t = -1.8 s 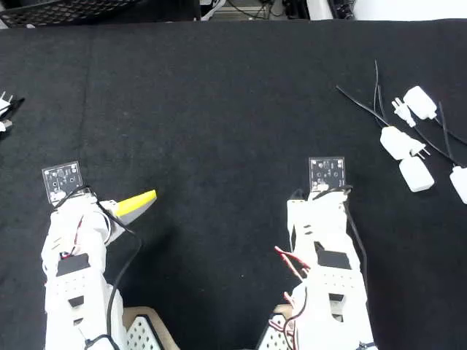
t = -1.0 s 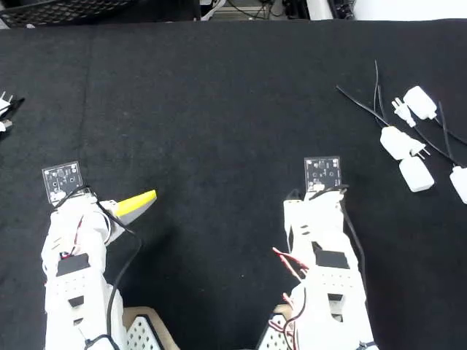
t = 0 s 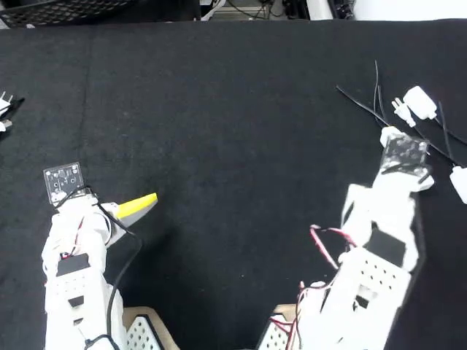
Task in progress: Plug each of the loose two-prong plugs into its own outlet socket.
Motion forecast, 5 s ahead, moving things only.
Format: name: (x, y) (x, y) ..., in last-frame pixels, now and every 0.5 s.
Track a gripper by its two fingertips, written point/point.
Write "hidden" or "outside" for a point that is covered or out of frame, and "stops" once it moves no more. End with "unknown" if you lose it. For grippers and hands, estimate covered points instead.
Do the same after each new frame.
white outlet socket with black cord: (415, 173) hidden hidden hidden hidden (415, 173) (409, 174) (403, 177) hidden hidden hidden
right gripper: (372, 187)/(389, 190) (386, 171)/(404, 175) (408, 147)/(427, 150) (413, 125)/(436, 124) (390, 128)/(415, 121) (377, 130)/(399, 122) (376, 130)/(389, 125) (380, 128)/(387, 125) (408, 85)/(415, 82) (376, 91)/(383, 89) (269, 145)/(274, 141)

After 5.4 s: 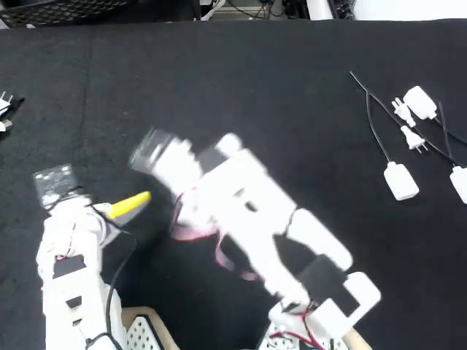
left gripper: (150, 195)/(77, 215) (144, 193)/(72, 217) (144, 193)/(72, 217) (144, 193)/(72, 217) (143, 196)/(70, 217) (134, 208)/(59, 220) (114, 210)/(43, 215) (52, 171)/(12, 179) (28, 148)/(0, 152) (32, 140)/(0, 135) (35, 148)/(0, 138)
right gripper: (183, 189)/(187, 183) (178, 215)/(181, 209) (173, 212)/(177, 205) (177, 205)/(188, 192) (201, 194)/(213, 180) (252, 184)/(266, 175) (292, 176)/(309, 171) stops

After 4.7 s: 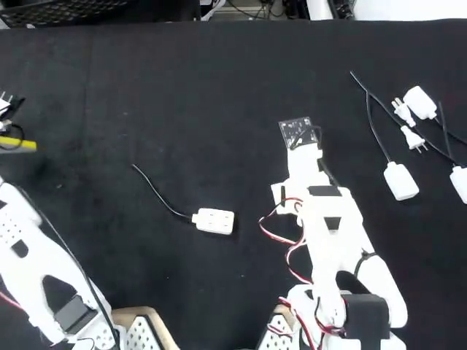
left gripper: (36, 146)/(0, 136) (34, 150)/(0, 139) (15, 147)/(0, 140) (5, 148)/(0, 143) (2, 149)/(0, 145) (8, 154)/(4, 150) (17, 160)/(9, 155) (13, 162)/(5, 157) (10, 164)/(2, 158) (12, 167)/(4, 162) outside

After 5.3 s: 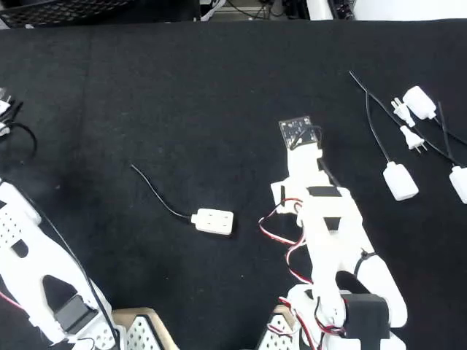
left gripper: outside outside (80, 144)/(71, 139) (101, 121)/(72, 117) (106, 113)/(64, 111) (23, 97)/(4, 104) (57, 102)/(32, 109) (55, 112)/(36, 114) (53, 122)/(39, 120) (58, 130)/(49, 125) (56, 128)/(46, 124)

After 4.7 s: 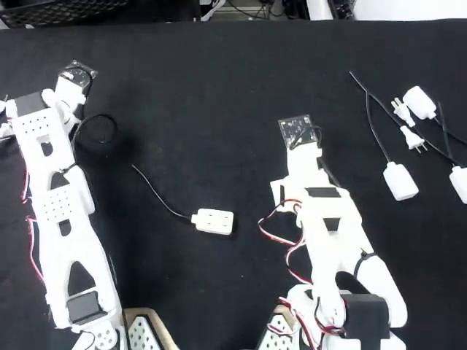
white two-prong plug with black cord: hidden hidden (35, 128) (35, 128) (45, 135) (41, 139) hidden hidden hidden hidden hidden
left gripper: (67, 131)/(58, 127) (48, 125)/(38, 122) (45, 104)/(28, 110) (55, 109)/(26, 120) (58, 120)/(42, 124) (50, 124)/(39, 127) (47, 114)/(36, 114) (136, 122)/(125, 118) (185, 118)/(176, 112) (201, 145)/(193, 138) (216, 173)/(211, 164)
right gripper: (292, 175)/(309, 171) (292, 175)/(309, 171) (292, 175)/(309, 171) (292, 175)/(309, 171) (292, 175)/(309, 171) (292, 175)/(309, 171) (292, 175)/(309, 171) (292, 175)/(309, 171) (299, 165)/(318, 163) (287, 161)/(310, 159) (274, 157)/(303, 155)

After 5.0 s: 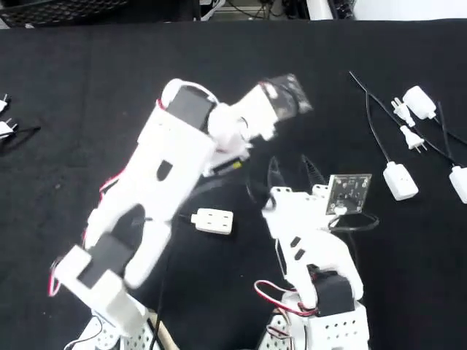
white two-prong plug with black cord: hidden hidden hidden hidden hidden hidden (192, 181) (196, 200) (198, 219) (208, 225) hidden
left gripper: (216, 173)/(211, 164) (216, 182)/(211, 173) (225, 180)/(221, 171) (215, 184)/(211, 174) (215, 183)/(211, 174) (207, 177)/(198, 170) (203, 180)/(190, 175) (205, 196)/(192, 192) (207, 213)/(194, 209) (216, 219)/(204, 214) (219, 217)/(209, 210)
right gripper: (274, 157)/(303, 155) (274, 146)/(308, 142) (273, 146)/(303, 144) (269, 151)/(299, 149) (273, 152)/(304, 149) (280, 149)/(309, 148) (287, 147)/(316, 147) (296, 145)/(325, 146) (303, 144)/(332, 145) (303, 143)/(333, 144) (305, 139)/(337, 138)

